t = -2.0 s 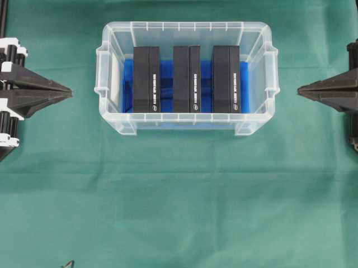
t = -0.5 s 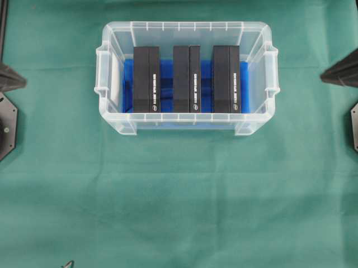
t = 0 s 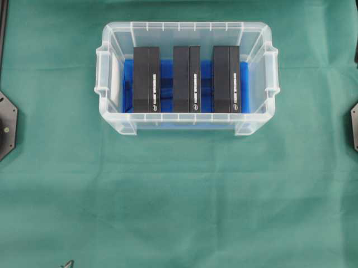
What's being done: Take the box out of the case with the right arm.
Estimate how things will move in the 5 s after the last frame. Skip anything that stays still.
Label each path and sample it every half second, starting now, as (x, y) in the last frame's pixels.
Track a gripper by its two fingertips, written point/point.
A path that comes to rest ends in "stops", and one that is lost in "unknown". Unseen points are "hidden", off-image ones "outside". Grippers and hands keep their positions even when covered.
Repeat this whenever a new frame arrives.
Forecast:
robot's right gripper: outside outside outside (354, 41)/(356, 41) (348, 42)/(350, 42) (328, 44)/outside (330, 44)/outside (330, 44)/outside (287, 38)/(333, 41) (189, 47)/(234, 46) (163, 57)/(207, 55)

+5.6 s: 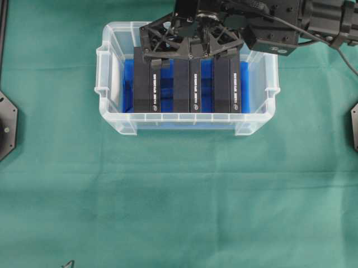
black camera box: (187, 80) (187, 80) (187, 80) (187, 80) (187, 80) (187, 80) (186, 80) (187, 78) (189, 73) (190, 54) (197, 47)
robot's right gripper: (164, 57)/(208, 55) (164, 57)/(208, 55) (164, 57)/(208, 55) (164, 60)/(207, 58) (169, 69)/(208, 67) (167, 81)/(204, 79) (170, 84)/(199, 84) (175, 85)/(202, 85) (175, 71)/(205, 70) (175, 47)/(209, 47) (178, 36)/(214, 37)

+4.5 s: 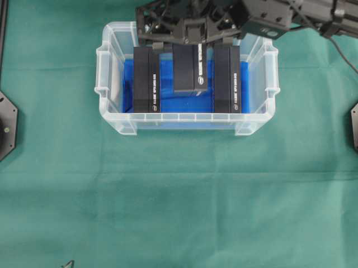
black camera box: (190, 54) (197, 47) (197, 47) (197, 48) (197, 48) (197, 55) (201, 93) (206, 151) (208, 175) (200, 186) (191, 199)
robot's right gripper: (175, 47)/(209, 47) (178, 36)/(214, 37) (178, 36)/(214, 37) (178, 38)/(214, 39) (178, 38)/(214, 39) (180, 39)/(216, 40) (177, 76)/(213, 77) (185, 147)/(224, 147) (189, 164)/(227, 163) (173, 172)/(207, 171) (175, 193)/(206, 193)

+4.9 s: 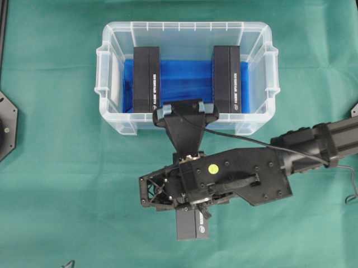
robot's right gripper: (176, 186)/(207, 186) (180, 196)/(209, 197) (180, 196)/(209, 196) (175, 194)/(213, 196) (173, 191)/(211, 192) (176, 172)/(220, 173) (196, 172)/(239, 172) (273, 174)/(317, 177) (312, 173)/(356, 175) (305, 138)/(348, 138) (313, 84)/(356, 83)

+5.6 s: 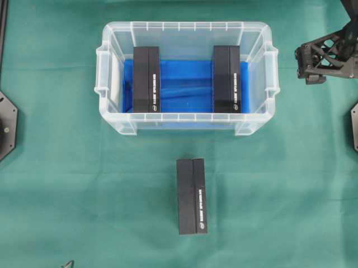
robot's right gripper: (309, 72)/(351, 73) (284, 70)/(323, 72) (191, 61)/(231, 60) (137, 68)/(177, 67) (121, 75)/(161, 75) (122, 74)/(162, 74) (122, 73)/(163, 74) (122, 73)/(163, 74) (122, 71)/(163, 72) (124, 71)/(164, 71) (127, 75)/(165, 73)

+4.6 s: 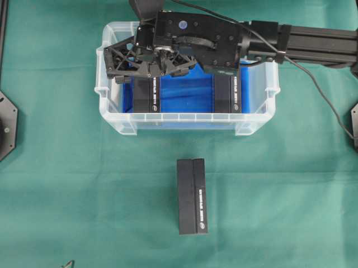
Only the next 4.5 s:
black camera box: (147, 80) (146, 80) (145, 80) (147, 81) (148, 80) (146, 73) (145, 60) stops
robot's right gripper: (125, 70)/(164, 70) (126, 77)/(163, 75) (127, 79)/(163, 78) (132, 83)/(161, 83) (132, 82)/(161, 83) (128, 66)/(160, 67) (124, 45)/(160, 47) stops

